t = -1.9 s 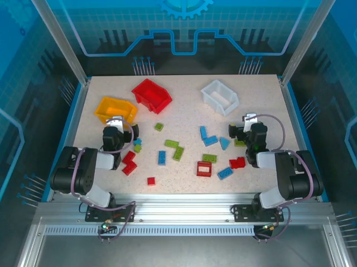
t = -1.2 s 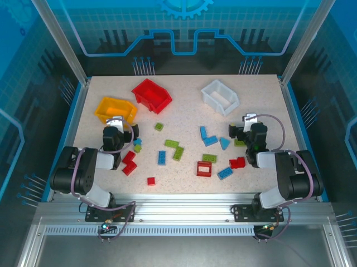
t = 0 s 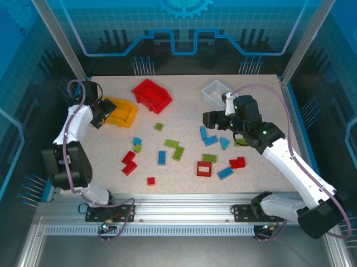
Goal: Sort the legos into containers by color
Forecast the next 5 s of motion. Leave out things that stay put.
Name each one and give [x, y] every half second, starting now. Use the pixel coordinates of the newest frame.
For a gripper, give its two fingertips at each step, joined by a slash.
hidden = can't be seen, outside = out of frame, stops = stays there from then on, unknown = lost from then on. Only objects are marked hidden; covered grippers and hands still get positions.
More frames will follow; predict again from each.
yellow bin: [116, 112] [116, 112] [126, 110] [137, 104] [148, 99] [154, 96] [154, 96] [156, 104] [158, 117] [159, 119] [157, 115]
red bin: [152, 96] [152, 96] [152, 96] [157, 93] [170, 90] [177, 88] [177, 88] [179, 96] [184, 108] [185, 113] [186, 111]
square green brick: [159, 127] [159, 127] [159, 127] [159, 127] [159, 127] [159, 127] [159, 127] [160, 132] [161, 141] [161, 145] [161, 145]
robot's left gripper: [102, 122]/[112, 110] [109, 124]/[114, 118] [116, 118]/[117, 117] [126, 108]/[127, 108] [141, 102]/[142, 102] [143, 99]/[145, 98] [143, 99]/[145, 98] [143, 101]/[145, 100] [146, 117]/[148, 117] [147, 120]/[148, 120] [142, 116]/[148, 115]
robot's right gripper: [206, 115]/[222, 113] [202, 117]/[219, 115] [200, 117]/[216, 115] [198, 102]/[213, 101] [198, 99]/[210, 99] [195, 91]/[205, 90] [186, 87]/[193, 86] [188, 90]/[189, 89] [195, 107]/[196, 107] [198, 113]/[199, 113] [194, 112]/[203, 112]

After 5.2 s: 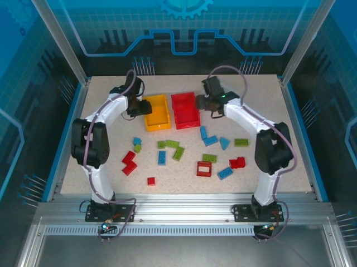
white bin: [220, 97] [221, 96] [221, 95] [222, 93] [219, 98] [216, 103] [213, 108] stops
narrow blue brick: [204, 133] [204, 133] [204, 133] [204, 133] [203, 136] [203, 139] stops
robot's left gripper: [139, 114]/[148, 112] [176, 119]/[187, 118] [198, 128]/[209, 129] [196, 126]/[206, 126] [180, 128]/[191, 128] [173, 130]/[184, 130] [170, 137]/[181, 137] [144, 138]/[157, 135] [128, 141]/[143, 138] [133, 139]/[145, 138] [134, 144]/[143, 143]
robot's right gripper: [200, 103]/[211, 103] [228, 88]/[240, 90] [227, 87]/[236, 87] [230, 94]/[233, 94] [222, 109]/[223, 109] [224, 116]/[226, 116] [221, 110]/[224, 110] [219, 102]/[230, 102] [179, 158]/[193, 151] [177, 164]/[191, 157] [177, 164]/[191, 157]

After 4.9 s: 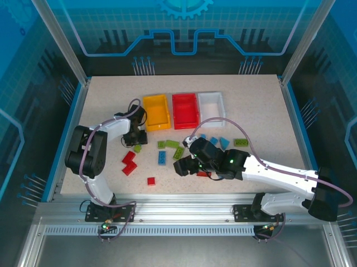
red window frame brick: [204, 169] [204, 169] [204, 169] [204, 169] [203, 169] [201, 168] [200, 167] [202, 157] [207, 124] [209, 102] [208, 107]
robot's left gripper: [134, 144]/[143, 143] [137, 137]/[142, 137] [155, 110]/[158, 110] [149, 113]/[158, 112] [155, 121]/[167, 120] [168, 154]/[179, 154] [169, 161]/[180, 161] [169, 166]/[180, 166] [176, 147]/[188, 148] [192, 129]/[206, 130] [189, 131]/[202, 132]
robot's right gripper: [177, 164]/[191, 158] [178, 162]/[191, 156] [185, 134]/[200, 130] [199, 150]/[211, 148] [211, 166]/[217, 166] [207, 164]/[213, 164] [206, 164]/[214, 164] [209, 165]/[209, 165] [219, 114]/[219, 114] [216, 98]/[216, 98] [211, 106]/[215, 106]

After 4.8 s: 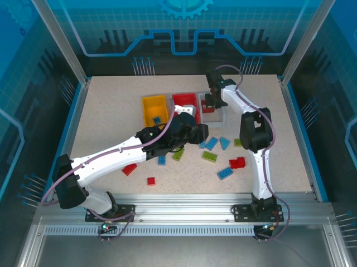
long green brick: [178, 154] [178, 154] [178, 154] [178, 154] [178, 154] hidden [187, 116] hidden [181, 116] stops
robot's left gripper: [191, 128]/[205, 129] [177, 137]/[191, 137] [165, 148]/[177, 148] [164, 153]/[176, 153] [173, 153]/[184, 155] [181, 142]/[186, 143] [183, 113]/[189, 112] [182, 114]/[191, 113] [200, 150]/[211, 152] [203, 166]/[213, 168] [203, 166]/[213, 168]
robot's right gripper: [213, 105]/[214, 105] [211, 100]/[216, 100] [197, 134]/[208, 131] [202, 174]/[213, 170] [203, 173]/[215, 169] [205, 169]/[216, 165] [210, 149]/[224, 147] [223, 148]/[236, 149] [234, 155]/[248, 159] [234, 161]/[245, 164] [238, 159]/[243, 161]

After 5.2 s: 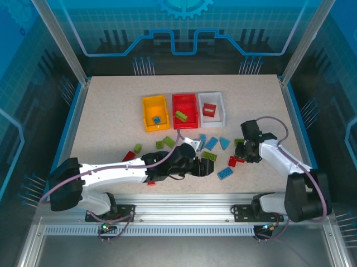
small red brick: [240, 158] hidden [208, 117] stops
long blue brick: hidden hidden hidden [162, 158] [162, 158] hidden hidden [153, 110] hidden [153, 110] [153, 110]
robot's left gripper: [203, 164]/[213, 166] [190, 143]/[202, 144] [182, 143]/[194, 144] [157, 151]/[171, 149] [157, 160]/[169, 159] [161, 146]/[167, 146] [157, 109]/[162, 108] [150, 111]/[160, 109] [164, 110]/[177, 109] [187, 162]/[198, 164] [190, 160]/[201, 162]
robot's right gripper: [239, 155]/[244, 157] [213, 120]/[219, 120] [207, 112]/[216, 113] [197, 118]/[211, 116] [192, 174]/[204, 166] [191, 167]/[204, 160] [189, 144]/[203, 140] [189, 138]/[203, 135] [219, 142]/[234, 145] [226, 158]/[239, 162] [229, 161]/[234, 162]

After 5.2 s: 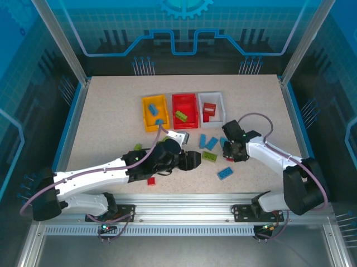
small green brick: [137, 149] hidden hidden hidden [137, 149] [139, 147] [140, 146] [158, 132] [186, 109] [187, 111] [187, 113]
small red brick: [230, 156] [217, 119] stops
robot's left gripper: [189, 154]/[200, 156] [179, 135]/[193, 137] [172, 136]/[186, 137] [148, 140]/[161, 137] [130, 145]/[143, 142] [134, 147]/[141, 146] [137, 145]/[141, 144] [156, 123]/[161, 122] [184, 104]/[188, 104] [183, 106]/[192, 105] [162, 121]/[172, 119]
robot's right gripper: [228, 154]/[233, 156] [215, 113]/[220, 114] [210, 114]/[220, 115] [205, 106]/[216, 107] [187, 153]/[197, 149] [185, 159]/[195, 155] [186, 158]/[195, 155] [196, 145]/[206, 144] [205, 128]/[215, 130] [205, 131]/[216, 132] [206, 144]/[218, 144]

